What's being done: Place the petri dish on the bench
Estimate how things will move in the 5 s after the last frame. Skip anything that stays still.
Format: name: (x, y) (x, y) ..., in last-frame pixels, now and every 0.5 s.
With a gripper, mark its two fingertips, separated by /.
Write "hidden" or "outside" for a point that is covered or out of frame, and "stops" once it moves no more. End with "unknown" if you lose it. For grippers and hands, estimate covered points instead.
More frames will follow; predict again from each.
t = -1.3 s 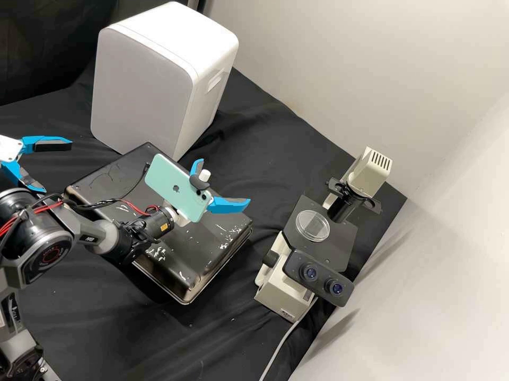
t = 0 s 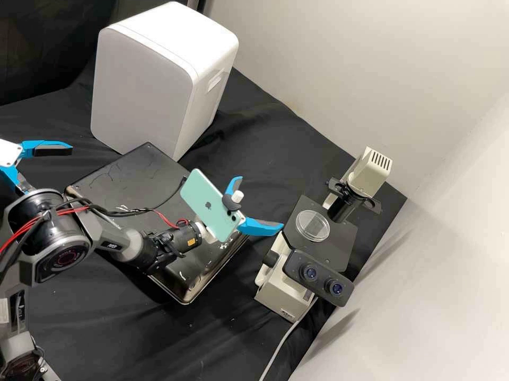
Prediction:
clear petri dish: (313, 225) (313, 225) (313, 225) (313, 225) (313, 225) (313, 225) (313, 223) (312, 219) (310, 217) (307, 215) (292, 214)
right gripper: (242, 177)/(284, 225) (256, 185)/(297, 233) (271, 192)/(310, 240) (284, 197)/(321, 245) (293, 196)/(332, 242) (299, 195)/(338, 239) (302, 195)/(337, 236) (304, 196)/(335, 230) (305, 196)/(332, 226) (303, 195)/(329, 225) (288, 193)/(314, 225)

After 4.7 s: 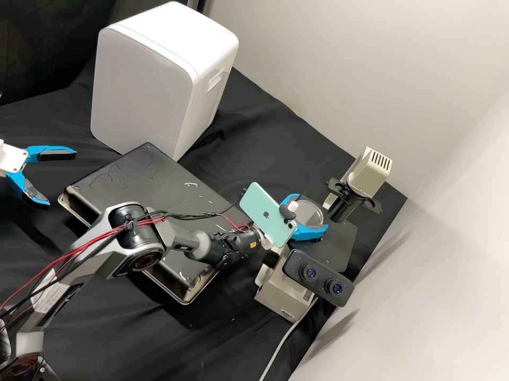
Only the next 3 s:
clear petri dish: (306, 215) (284, 213) (256, 205) (229, 198) (208, 194) (205, 201) (202, 208)
right gripper: (302, 195)/(328, 225) (279, 192)/(306, 224) (250, 184)/(279, 216) (221, 177)/(252, 207) (200, 173)/(231, 203) (198, 179)/(229, 210) (196, 185)/(226, 217)

